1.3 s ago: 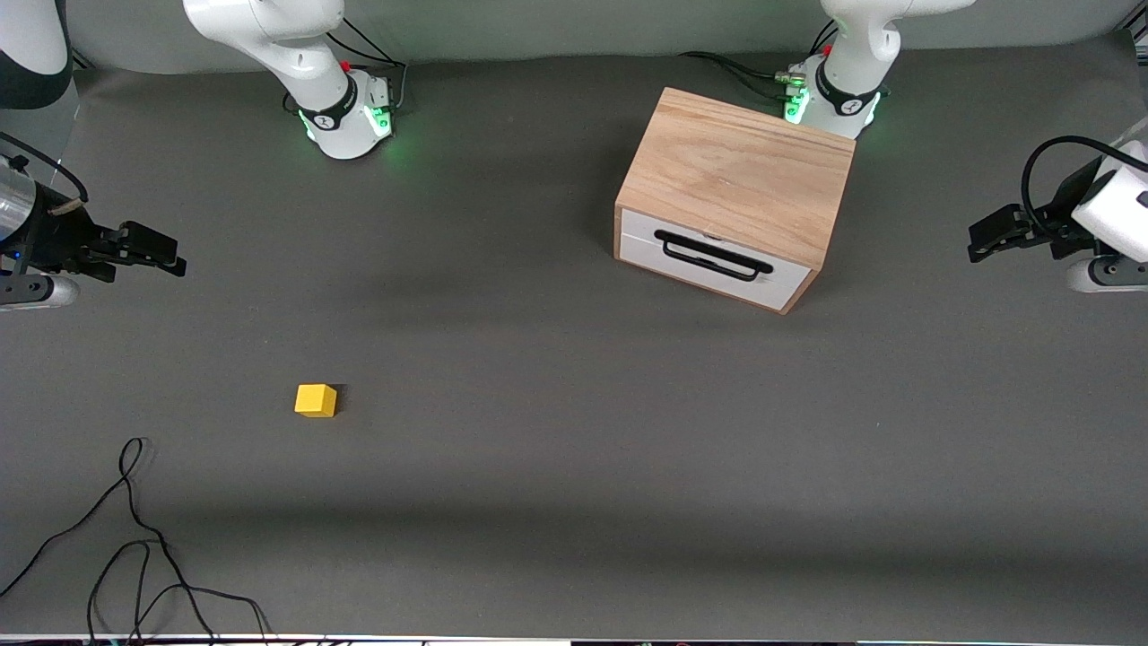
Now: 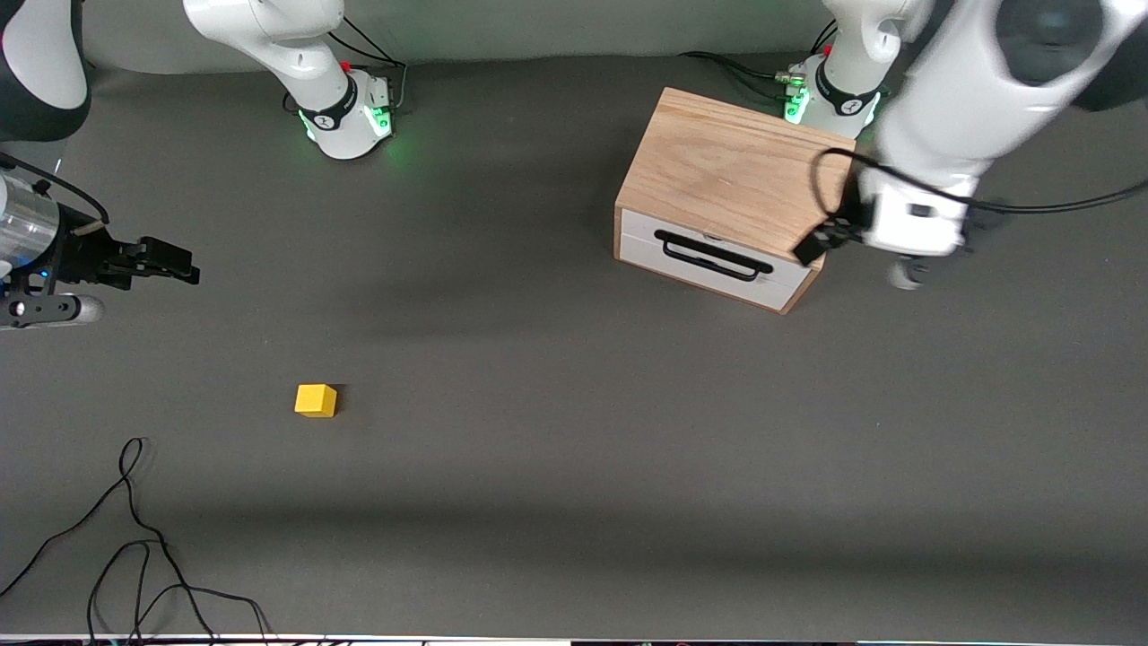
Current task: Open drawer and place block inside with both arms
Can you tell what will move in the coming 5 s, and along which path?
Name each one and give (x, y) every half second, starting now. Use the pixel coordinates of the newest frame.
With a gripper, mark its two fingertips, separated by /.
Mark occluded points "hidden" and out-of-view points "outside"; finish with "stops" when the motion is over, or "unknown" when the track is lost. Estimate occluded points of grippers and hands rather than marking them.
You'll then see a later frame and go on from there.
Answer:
yellow block: (316, 400) (316, 400) (316, 400) (316, 400) (316, 400) (316, 400) (316, 400) (316, 400) (310, 406) (282, 401) (260, 393)
white-fronted wooden drawer: (728, 210) (728, 210) (728, 210) (728, 210) (728, 210) (728, 210) (728, 211) (725, 221) (717, 242) (714, 254) (710, 265)
robot's left gripper: (805, 260)/(860, 221) (705, 268)/(733, 211) (720, 298)/(742, 243) (708, 316)/(727, 264) (698, 311)/(715, 262) (692, 307)/(709, 260) (695, 314)/(712, 266) (689, 326)/(706, 279) (678, 352)/(697, 305) (671, 375)/(691, 327) (675, 373)/(694, 325)
robot's right gripper: (133, 283)/(195, 278) (168, 323)/(226, 319) (209, 374)/(262, 371) (252, 404)/(300, 403) (280, 414)/(327, 410) (289, 411)/(335, 408) (297, 410)/(332, 407) (302, 410)/(329, 408) (298, 416)/(324, 414) (276, 416)/(305, 413) (244, 404)/(276, 400)

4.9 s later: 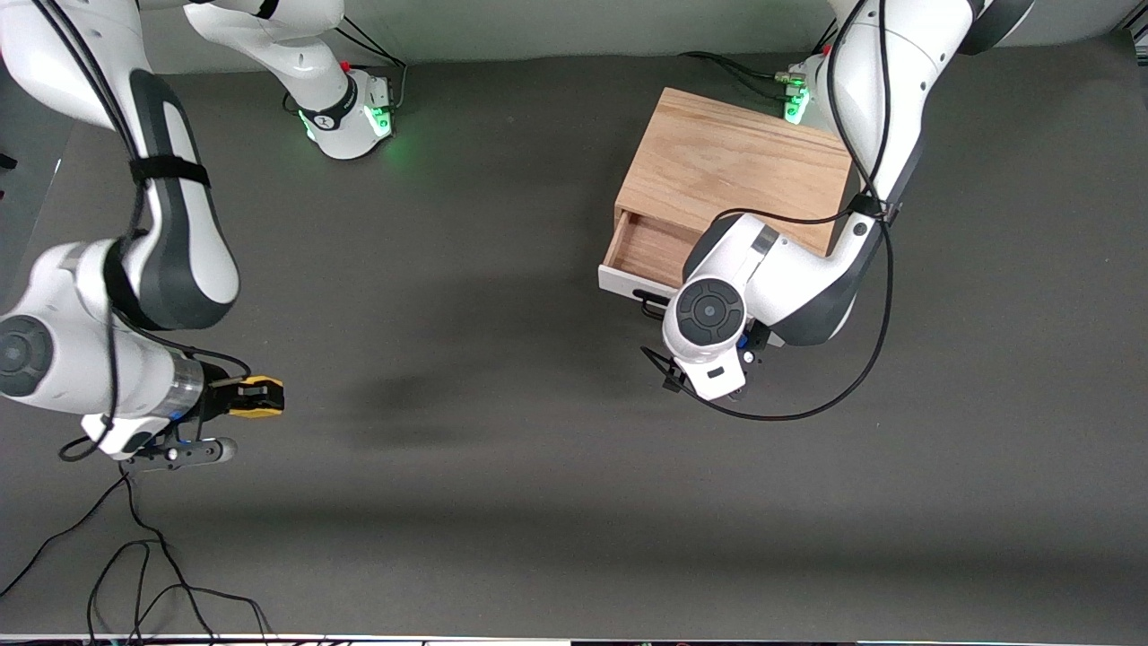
yellow block: (260, 397) (270, 374) (331, 347) (447, 319) (563, 291) hidden (655, 276) stops
white-fronted wooden drawer: (710, 264) (707, 271) (700, 291) stops
robot's left gripper: (675, 373)/(695, 324) (673, 379)/(692, 331) (658, 407)/(679, 359) (668, 428)/(691, 378) (830, 429)/(861, 372) (983, 364)/(1038, 329) (993, 293)/(1062, 278) (984, 265)/(1058, 258) (981, 268)/(1056, 262) (992, 270)/(1069, 264) (987, 270)/(1065, 266)
robot's right gripper: (247, 407)/(279, 404) (254, 388)/(289, 386) (322, 359)/(358, 359) (432, 323)/(468, 324) (540, 307)/(575, 311) (647, 264)/(679, 266) (640, 279)/(669, 284) (637, 281)/(665, 288) (636, 274)/(685, 286) (614, 271)/(670, 289) (452, 302)/(513, 323)

